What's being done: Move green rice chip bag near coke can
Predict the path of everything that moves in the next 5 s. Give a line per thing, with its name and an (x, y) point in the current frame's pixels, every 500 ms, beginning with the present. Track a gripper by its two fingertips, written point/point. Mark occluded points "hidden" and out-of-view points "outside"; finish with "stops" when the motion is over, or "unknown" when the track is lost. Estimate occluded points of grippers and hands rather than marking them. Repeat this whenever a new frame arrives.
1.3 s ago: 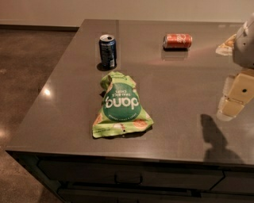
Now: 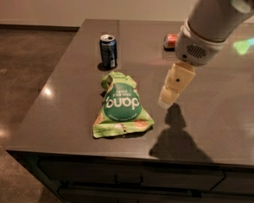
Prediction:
green rice chip bag: (121, 107) (121, 107) (121, 107) (121, 107) (121, 107) (121, 105) (131, 98) (148, 85) (164, 71) (178, 63) (185, 60)
robot gripper: (164, 105)/(181, 53) (140, 104)/(167, 59) (123, 108)/(156, 69) (114, 111)/(150, 79) (110, 112)/(143, 87) (110, 110)/(135, 92) (122, 100)/(142, 85) (140, 86)/(157, 73) (157, 71)/(172, 59) (172, 63)/(186, 52) (180, 60)/(193, 50)

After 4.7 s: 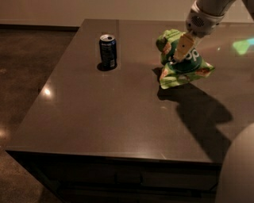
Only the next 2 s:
green rice chip bag: (183, 60) (187, 59) (189, 59) (192, 60) (196, 60)
robot gripper: (177, 61)/(190, 50) (182, 60)/(195, 49) (185, 59)/(197, 49) (187, 60)/(200, 50) (191, 60)/(203, 50)

